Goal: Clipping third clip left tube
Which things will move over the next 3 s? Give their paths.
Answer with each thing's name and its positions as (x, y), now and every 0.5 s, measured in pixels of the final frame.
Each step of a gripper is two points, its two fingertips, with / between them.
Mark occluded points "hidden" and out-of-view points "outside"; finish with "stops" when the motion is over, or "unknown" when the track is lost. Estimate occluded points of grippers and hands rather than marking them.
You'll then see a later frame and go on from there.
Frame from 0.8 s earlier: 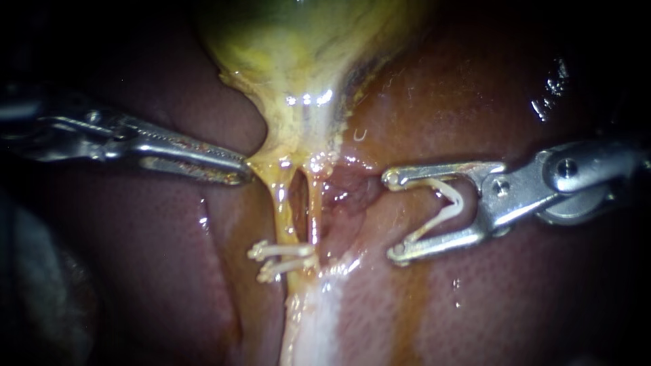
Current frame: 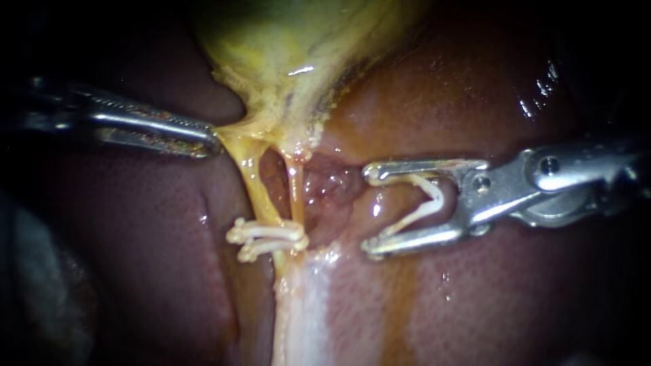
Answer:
white surgical clip: (412, 208) (348, 208) (323, 206) (298, 202) (262, 194) (250, 178) (252, 166)
yellow duct tube: (258, 193) (258, 193) (258, 193) (258, 193) (258, 193) (261, 187) (264, 180)
right gripper: (365, 174)/(364, 249) (306, 179)/(294, 246) (286, 180)/(273, 239) (262, 178)/(248, 233) (223, 171)/(210, 223) (209, 157)/(193, 205) (210, 146)/(192, 191)

